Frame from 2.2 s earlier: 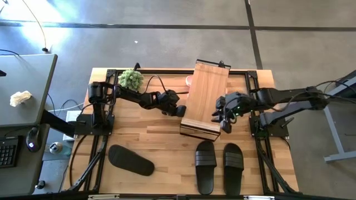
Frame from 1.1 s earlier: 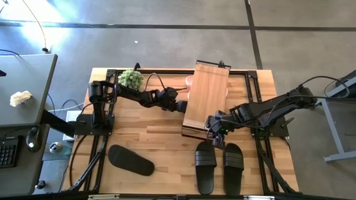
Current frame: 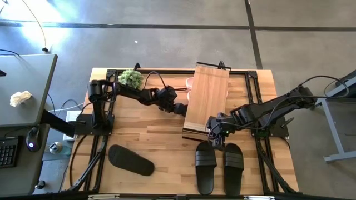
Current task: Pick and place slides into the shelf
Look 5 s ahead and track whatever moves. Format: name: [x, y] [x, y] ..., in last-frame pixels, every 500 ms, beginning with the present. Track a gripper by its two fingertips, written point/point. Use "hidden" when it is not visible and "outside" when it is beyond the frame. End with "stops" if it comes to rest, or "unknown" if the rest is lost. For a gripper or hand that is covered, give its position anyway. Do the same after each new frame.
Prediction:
robot's left gripper: [178, 111]/[183, 113] [178, 111]/[182, 112] [178, 112]/[182, 113] [174, 106]/[178, 107] [175, 103]/[179, 104] [174, 96]/[179, 96] [173, 88]/[178, 88] [172, 87]/[177, 86] [179, 85]/[182, 84] [178, 88]/[180, 88] [168, 115]/[168, 115]
robot's right gripper: [211, 139]/[212, 136] [211, 139]/[212, 135] [216, 126]/[217, 123] [237, 97]/[239, 97] [232, 92]/[232, 92] [231, 95]/[231, 95] [230, 91]/[230, 91] [227, 94]/[227, 94] [224, 95]/[224, 95] [229, 93]/[229, 93] [228, 88]/[228, 88]

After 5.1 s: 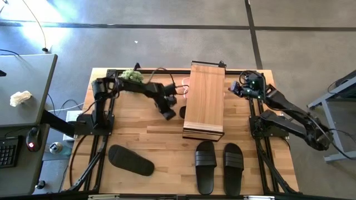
robot's left gripper: [170, 118]/[170, 118] [170, 116]/[170, 116] [171, 107]/[171, 107] [175, 112]/[175, 112] [176, 118]/[176, 118] [181, 116]/[181, 116] [182, 113]/[182, 113] [180, 113]/[180, 113] [172, 114]/[172, 114] [149, 132]/[149, 132] [119, 134]/[119, 134]
robot's right gripper: [228, 89]/[228, 89] [229, 93]/[229, 93] [228, 94]/[228, 94] [227, 94]/[227, 94] [225, 102]/[225, 102] [214, 117]/[214, 117] [208, 127]/[208, 127] [207, 126]/[207, 126] [209, 114]/[209, 114] [210, 119]/[210, 119] [214, 130]/[214, 130]

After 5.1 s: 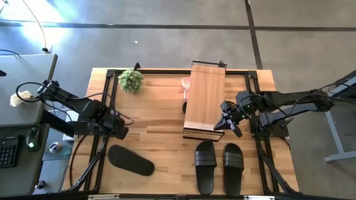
black slide sandal: [131, 160] [131, 160] [133, 161] [143, 166] [145, 169] stops
robot's left gripper: [115, 137]/[115, 137] [102, 147]/[102, 147] [113, 158]/[113, 158] [130, 156]/[130, 156] [139, 151]/[139, 151] [146, 139]/[146, 139] [157, 136]/[157, 136] [157, 166]/[157, 166] [155, 192]/[155, 192] [145, 189]/[145, 189] [146, 191]/[146, 191]

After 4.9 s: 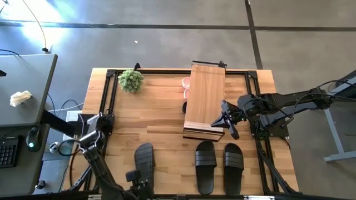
black slide sandal: [145, 168] [145, 168] [145, 168] [144, 162] [143, 151] [143, 151] [143, 150] [143, 145] [143, 141] stops
robot's left gripper: [146, 190]/[146, 190] [145, 197]/[145, 198] [141, 189]/[143, 199] [142, 178]/[145, 186] [140, 167]/[143, 172] [140, 172]/[142, 177] [141, 170]/[143, 175] [145, 167]/[147, 172] [149, 159]/[152, 168] [150, 161]/[154, 168] [157, 162]/[159, 167]

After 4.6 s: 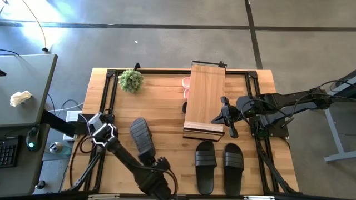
robot's left gripper: [153, 162]/[157, 168] [157, 162]/[159, 167] [158, 155]/[158, 157] [156, 154]/[157, 156] [154, 153]/[157, 162] [149, 154]/[153, 161] [148, 162]/[152, 166] [139, 168]/[142, 169] [144, 166]/[146, 166] [132, 139]/[135, 139] [121, 124]/[126, 124]
robot's right gripper: [212, 123]/[212, 123] [212, 124]/[212, 124] [212, 124]/[212, 124] [211, 122]/[211, 122] [211, 121]/[211, 121] [211, 119]/[211, 119] [210, 118]/[210, 118] [212, 126]/[212, 126] [214, 130]/[214, 130] stops

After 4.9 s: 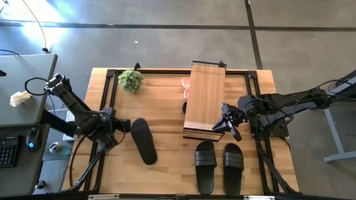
black slide sandal: [144, 141] [144, 141] [144, 141] [144, 141] [144, 141] [144, 142] [145, 145] [146, 146] [149, 148] [152, 151] [152, 151]
robot's left gripper: [122, 123]/[126, 124] [121, 122]/[126, 121] [128, 121]/[131, 120] [133, 120]/[136, 119] [131, 123]/[135, 122] [138, 125]/[141, 124] [139, 125]/[142, 125] [142, 127]/[144, 126] [144, 129]/[147, 129] [148, 130]/[149, 130] [154, 128]/[154, 128]

